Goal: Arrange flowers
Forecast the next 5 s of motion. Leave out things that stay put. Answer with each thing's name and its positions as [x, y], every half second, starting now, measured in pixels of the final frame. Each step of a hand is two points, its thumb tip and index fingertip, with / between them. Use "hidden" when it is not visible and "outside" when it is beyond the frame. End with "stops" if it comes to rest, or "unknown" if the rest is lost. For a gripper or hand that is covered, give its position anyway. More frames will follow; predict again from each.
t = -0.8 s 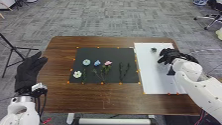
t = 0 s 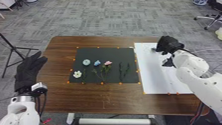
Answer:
large white flower: [160, 52] [143, 53] [126, 55] [124, 57] [124, 60] stops
small dark blue flower: [154, 50] [154, 50] [154, 50] [154, 50] [154, 50] [154, 50] hidden [153, 52] [152, 50] [152, 47] [136, 56]
left hand: [47, 59]/[41, 52] [48, 59]/[42, 51] [50, 58]/[44, 51] [51, 58]/[45, 51] [51, 57]/[45, 50] [50, 58]/[45, 51] [51, 58]/[45, 51] [51, 58]/[46, 51] [51, 58]/[45, 51] [48, 58]/[43, 51] [48, 58]/[42, 51]
right hand: [156, 51]/[157, 49] [139, 52]/[140, 50] [122, 53]/[123, 51] [119, 55]/[121, 53] [118, 53]/[120, 49] [132, 46]/[134, 39] [147, 48]/[149, 41] [150, 53]/[153, 49] [150, 51]/[153, 48] [150, 46]/[152, 44] [135, 56]/[136, 54]

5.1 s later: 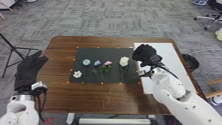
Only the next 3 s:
small dark blue flower: [133, 58] [129, 67] [128, 69] [129, 70] stops
right hand: [132, 58]/[134, 56] [128, 66]/[129, 64] [127, 67]/[129, 65] [127, 69]/[129, 66] [128, 69]/[129, 65] [150, 51]/[151, 44] [172, 34]/[173, 24]

